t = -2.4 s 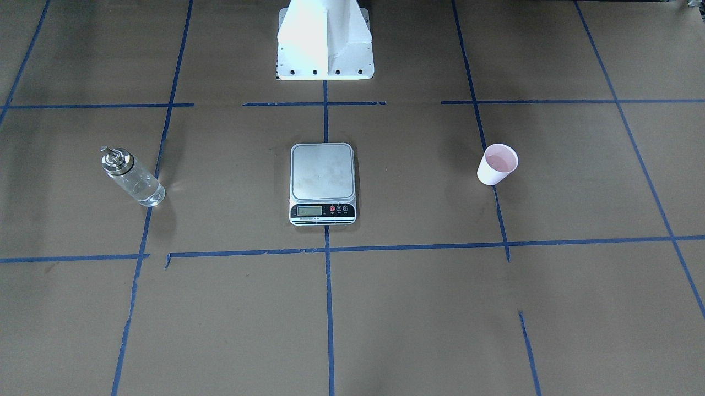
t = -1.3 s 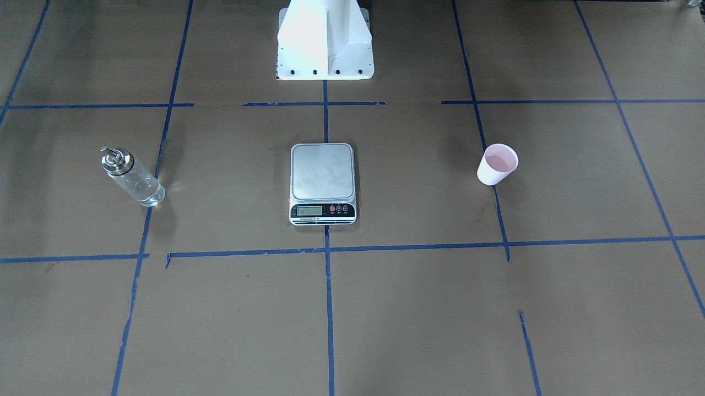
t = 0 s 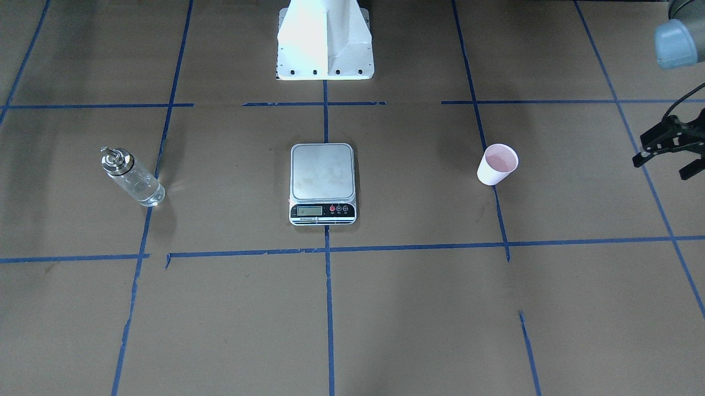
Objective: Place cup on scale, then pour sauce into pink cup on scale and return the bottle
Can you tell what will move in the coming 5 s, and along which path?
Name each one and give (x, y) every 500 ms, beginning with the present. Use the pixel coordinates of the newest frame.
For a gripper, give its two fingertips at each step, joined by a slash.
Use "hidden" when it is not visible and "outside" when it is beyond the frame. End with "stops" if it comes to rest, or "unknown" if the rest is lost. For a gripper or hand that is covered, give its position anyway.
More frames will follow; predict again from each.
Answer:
pink cup: (497, 164) (497, 164) (497, 164) (497, 164) (497, 164) (495, 164) (488, 165) (441, 162) (363, 155) (349, 157) (335, 158)
robot's left gripper: (684, 175)/(640, 163) (603, 181)/(564, 176) (562, 178)/(524, 175) (542, 174)/(505, 169) (540, 171)/(504, 167) (529, 168)/(497, 163) (511, 166)/(501, 164) (466, 170)/(465, 170) (371, 151)/(369, 151) (339, 150)/(338, 150) (338, 153)/(336, 153)

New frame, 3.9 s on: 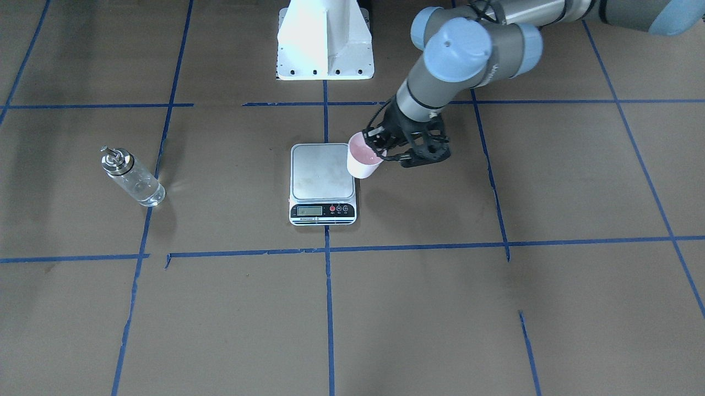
pink cup: (365, 155) (351, 157) (337, 158) (323, 159) stops
robot's left gripper: (378, 152)/(377, 152) (340, 150)/(339, 150) (338, 152)/(336, 152) (337, 155)/(336, 155) (336, 152)/(328, 153) (346, 137)/(321, 136) (360, 141)/(335, 140) (368, 145)/(342, 144) (399, 146)/(371, 144) (431, 154)/(399, 149) (437, 157)/(403, 153)
robot's right gripper: outside outside outside outside outside (18, 182)/outside (99, 137)/(61, 149) (141, 115)/(102, 123) (143, 129)/(104, 134) (159, 137)/(120, 141) (160, 151)/(119, 152)

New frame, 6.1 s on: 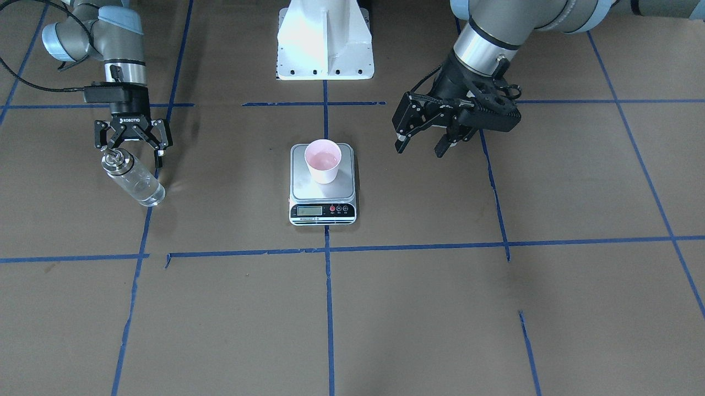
clear glass bottle with metal spout: (134, 178) (134, 178) (137, 177) (142, 174) (147, 171) (168, 170) (207, 170) (228, 165) (244, 158) stops
robot's left gripper: (435, 154)/(399, 149) (435, 153)/(398, 148) (436, 153)/(398, 148) (436, 152)/(397, 147) (436, 153)/(397, 147) (439, 153)/(401, 148) (459, 154)/(421, 151) (491, 153)/(453, 150) (506, 157)/(466, 155) stops
robot's right gripper: (159, 166)/(119, 168) (162, 171)/(122, 173) (160, 184)/(119, 185) (161, 189)/(120, 189) (159, 189)/(130, 191) (193, 187)/(162, 190) (224, 191)/(191, 190) (253, 177)/(225, 174) (253, 175)/(233, 171) (248, 175)/(238, 171) (240, 175)/(239, 169)

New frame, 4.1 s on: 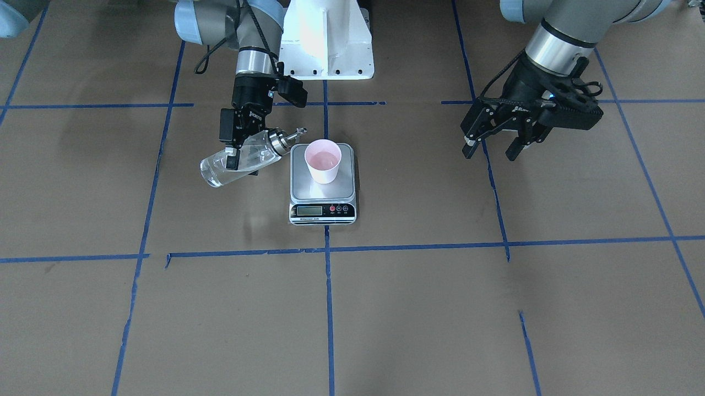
clear glass bottle with metal spout: (247, 157) (245, 157) (242, 156) (240, 156) (237, 156) (236, 155) (235, 153) (228, 153) (199, 159) (171, 164) (160, 166)
robot's right gripper: (252, 175)/(234, 171) (247, 175)/(239, 170) (238, 175)/(239, 169) (234, 174)/(240, 169) (231, 174)/(238, 169) (236, 177)/(227, 170) (255, 173)/(228, 169) (241, 171)/(209, 168) (195, 175)/(165, 173) (181, 183)/(152, 180) (178, 183)/(149, 181)

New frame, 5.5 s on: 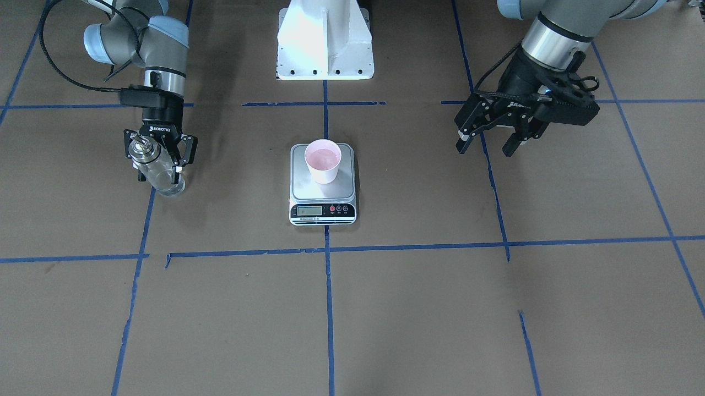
robot's left gripper: (503, 154)/(461, 150) (503, 154)/(460, 150) (502, 154)/(460, 149) (502, 154)/(460, 149) (502, 153)/(460, 149) (503, 152)/(460, 148) (503, 153)/(460, 149) (504, 154)/(461, 151) (507, 158)/(464, 153) (516, 164)/(473, 159) (578, 189)/(531, 181)
robot's right gripper: (175, 183)/(146, 181) (173, 183)/(144, 181) (173, 183)/(143, 181) (177, 180)/(136, 176) (177, 175)/(136, 172) (178, 164)/(138, 162) (182, 150)/(142, 149) (136, 138)/(99, 140) (78, 157)/(40, 162) outside outside

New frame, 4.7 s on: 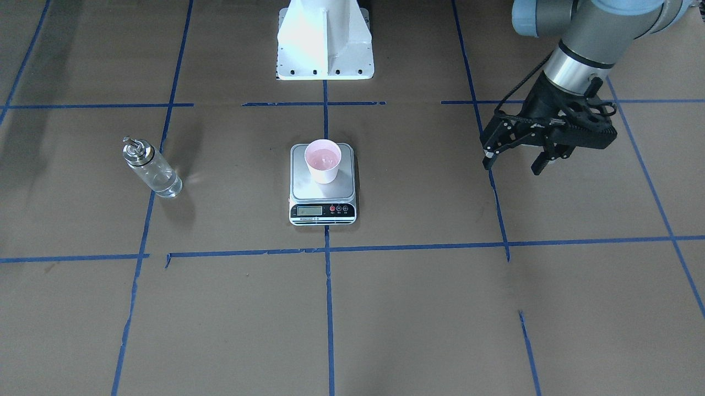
robot's left gripper: (529, 171)/(484, 165) (612, 194)/(564, 185) outside outside outside/(703, 148) outside outside outside outside outside outside

